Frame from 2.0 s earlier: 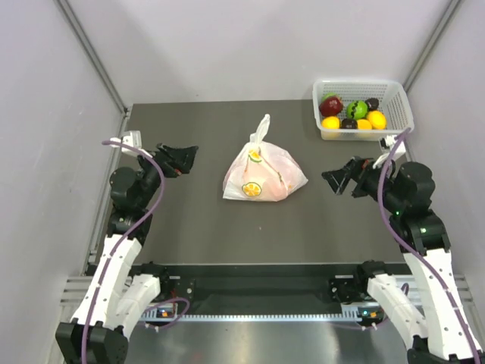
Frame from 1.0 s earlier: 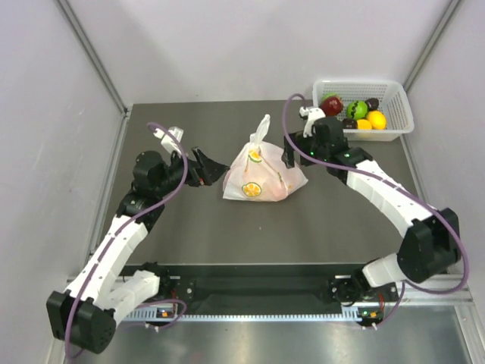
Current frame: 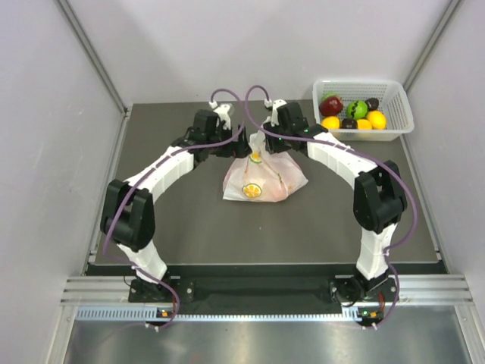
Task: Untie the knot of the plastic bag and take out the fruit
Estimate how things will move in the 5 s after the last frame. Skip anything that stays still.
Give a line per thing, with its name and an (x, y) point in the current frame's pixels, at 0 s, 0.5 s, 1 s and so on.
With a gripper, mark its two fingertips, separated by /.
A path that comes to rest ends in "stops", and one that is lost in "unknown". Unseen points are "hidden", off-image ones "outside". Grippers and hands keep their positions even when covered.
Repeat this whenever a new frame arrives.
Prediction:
translucent plastic bag with citrus print: (264, 173) (265, 180) (263, 169) (258, 162) (250, 171) (250, 182) (253, 183) (261, 175) (267, 177) (259, 183) (258, 185)
bright red apple: hidden hidden hidden hidden hidden hidden hidden (259, 161) (268, 168) hidden hidden
robot's left gripper: (229, 149)/(250, 151) (243, 161)/(246, 161) (231, 151)/(231, 151) (212, 150)/(212, 150) (226, 174)/(226, 174) (236, 188)/(236, 188) (238, 192)/(238, 192) (230, 188)/(230, 188) (225, 162)/(225, 162) (207, 146)/(228, 146) (242, 134)/(264, 144)
robot's right gripper: (267, 149)/(273, 147) (274, 162)/(274, 162) (300, 148)/(300, 148) (325, 158)/(325, 158) (290, 164)/(315, 159) (261, 157)/(283, 143) (262, 147)/(266, 144) (300, 142)/(300, 142) (312, 172)/(312, 172) (298, 205)/(298, 205) (296, 207)/(297, 207)

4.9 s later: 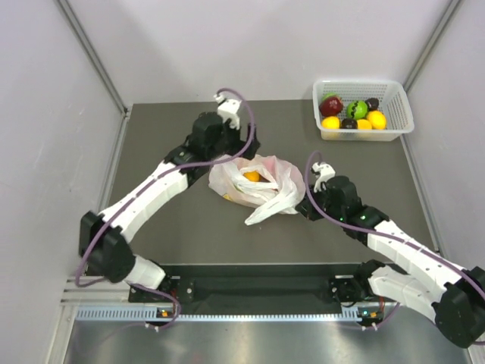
translucent plastic bag with citrus print: (258, 185) (258, 186) (258, 185) (255, 178) (248, 166) (246, 190) (246, 193) (252, 193) stops
orange: hidden hidden (268, 186) (260, 179) (244, 168) (249, 188) (249, 192) stops
yellow-orange peach: (252, 177) hidden hidden (246, 159) (234, 146) hidden (234, 196) hidden hidden (235, 197) (234, 198)
bright red apple: hidden hidden hidden (264, 173) (247, 160) hidden hidden hidden hidden hidden hidden
robot's left gripper: (234, 136)/(258, 144) (253, 161)/(269, 177) (246, 174)/(250, 177) (239, 138)/(239, 138) (233, 128)/(233, 128) (241, 178)/(241, 178) (240, 180)/(240, 180) (236, 198)/(236, 198) (239, 197)/(239, 197) (241, 191)/(241, 191) (237, 186)/(237, 186)
robot's right gripper: (296, 207)/(297, 207) (299, 207)/(299, 206) (298, 205)/(299, 205) (297, 196)/(303, 195) (292, 180)/(318, 178) (275, 186)/(300, 177) (263, 191)/(291, 186) (302, 182)/(310, 182) (315, 173)/(336, 173) (277, 195)/(303, 185) (301, 199)/(303, 199)

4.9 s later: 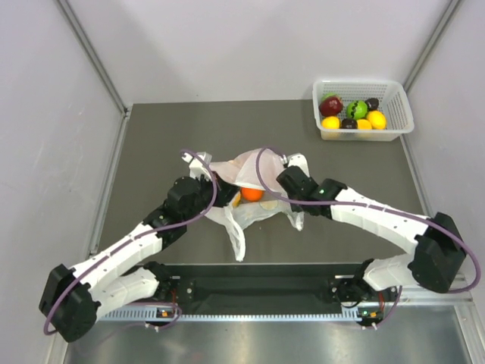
orange: (252, 192) (255, 191) (255, 191) (255, 191) (254, 190) (254, 190) (253, 191) (250, 191) (256, 206) (282, 176) (353, 130)
robot's right gripper: (297, 200)/(302, 199) (314, 179)/(314, 179) (322, 166)/(345, 167) (305, 171)/(327, 163) (258, 199)/(275, 189) (247, 190)/(268, 186) (244, 190)/(268, 190) (247, 187)/(262, 187) (251, 195)/(265, 191) (275, 184)/(287, 175) (359, 117)/(372, 128)

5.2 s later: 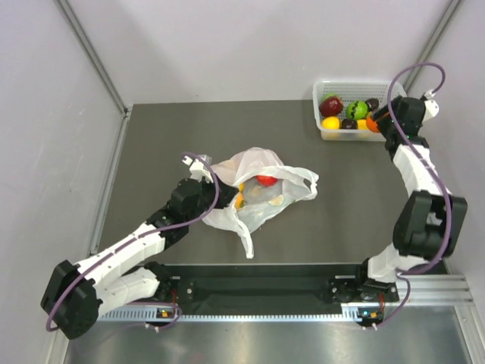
translucent plastic bag with citrus print: (256, 193) (256, 193) (257, 193) (256, 194) (252, 195) (246, 195) (243, 196) (243, 196) (246, 195) (251, 194) (252, 194)
orange: (377, 121) (373, 113) (354, 112) stops
yellow-orange peach: (235, 200) (235, 200) (234, 200) (233, 201) (234, 202) (234, 203) (234, 203) (234, 200) (258, 183) (298, 149) (367, 118)
robot's left gripper: (237, 189)/(237, 189) (236, 187)/(236, 187) (233, 188)/(233, 188) (228, 199)/(228, 199) (222, 203)/(222, 203) (219, 206)/(219, 206) (220, 209)/(220, 209) (222, 210)/(222, 210) (225, 208)/(225, 208) (231, 204)/(231, 204) (234, 203)/(234, 203)
robot's right gripper: (375, 114)/(386, 127) (381, 97)/(391, 116) (367, 87)/(379, 105) (278, 167)/(294, 159) (245, 219)/(259, 207) (231, 210)/(250, 196) (223, 204)/(243, 191) (225, 201)/(237, 194) (246, 212)/(257, 202) (292, 149)/(305, 141) (368, 110)/(381, 122)

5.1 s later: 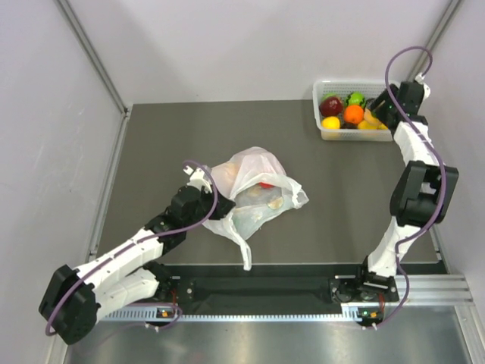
bright red apple: (266, 180) (266, 180) (266, 180) (266, 178) (265, 175) hidden (264, 172) (267, 168) (269, 171) (264, 172) (260, 170)
robot's left gripper: (234, 203)/(234, 203) (234, 202)/(234, 202) (233, 201)/(233, 201) (239, 195)/(239, 195) (249, 183)/(249, 183) (249, 192)/(249, 192) (248, 200)/(248, 200) (247, 204)/(247, 204) (248, 203)/(248, 203) (255, 184)/(255, 184) (257, 189)/(257, 189)
robot's right gripper: (370, 107)/(382, 118) (370, 96)/(386, 111) (367, 86)/(385, 102) (283, 151)/(305, 140) (264, 199)/(264, 199) (258, 187)/(283, 182) (259, 172)/(283, 173) (265, 166)/(272, 167) (263, 165)/(273, 165) (250, 179)/(265, 177) (246, 167)/(263, 163)

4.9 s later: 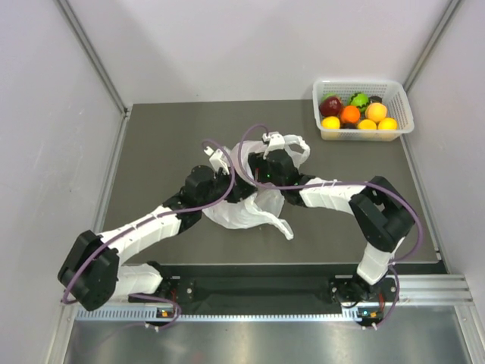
bright red apple: (260, 171) (260, 165) (259, 157) (263, 160) (269, 182) (301, 147) (329, 127) (353, 121) hidden (374, 118) (374, 118)
robot's left gripper: (257, 188)/(257, 188) (258, 193)/(258, 193) (258, 193)/(258, 193) (258, 198)/(258, 198) (254, 201)/(254, 201) (248, 203)/(248, 203) (243, 201)/(243, 201) (239, 201)/(239, 201) (234, 201)/(234, 201) (233, 199)/(233, 199) (237, 197)/(237, 197)
robot's right gripper: (246, 169)/(264, 166) (249, 156)/(268, 154) (251, 150)/(273, 148) (254, 154)/(271, 153) (260, 178)/(272, 177) (281, 164)/(290, 160) (351, 110)/(366, 121) (358, 90)/(376, 104) (342, 102)/(365, 112) (270, 195)/(289, 183) (249, 191)/(273, 184)

